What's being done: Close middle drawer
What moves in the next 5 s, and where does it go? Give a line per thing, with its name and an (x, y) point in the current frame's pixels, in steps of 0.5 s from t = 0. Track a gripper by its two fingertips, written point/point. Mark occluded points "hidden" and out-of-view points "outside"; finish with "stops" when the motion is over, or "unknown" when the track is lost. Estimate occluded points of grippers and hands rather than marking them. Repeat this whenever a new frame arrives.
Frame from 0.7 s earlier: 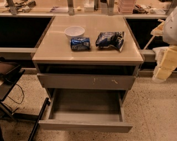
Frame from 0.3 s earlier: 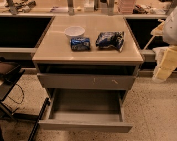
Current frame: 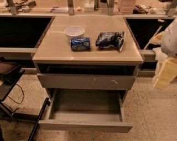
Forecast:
gray wooden drawer: (86, 108) (86, 108) (86, 108) (86, 108) (86, 108) (86, 108) (86, 108) (86, 108) (86, 108) (86, 106) (86, 101)
robot gripper: (150, 41)/(155, 90) (143, 63)/(142, 116) (132, 86)/(128, 133) (124, 104)/(119, 140) (123, 110)/(118, 140) (121, 120)/(115, 140) (121, 126)/(113, 140) (120, 128)/(112, 140) (120, 129)/(110, 140) (119, 127)/(109, 140) (116, 122)/(105, 140)

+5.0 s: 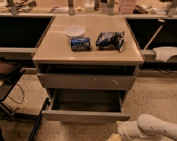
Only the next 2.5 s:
gray wooden drawer: (86, 101) (86, 101) (86, 99) (87, 97) (87, 94) (87, 90)
robot gripper: (116, 122)/(105, 140) (114, 120)/(103, 140) (112, 117)/(101, 138) (110, 114)/(100, 134) (108, 111)/(98, 129) (105, 105)/(94, 121)

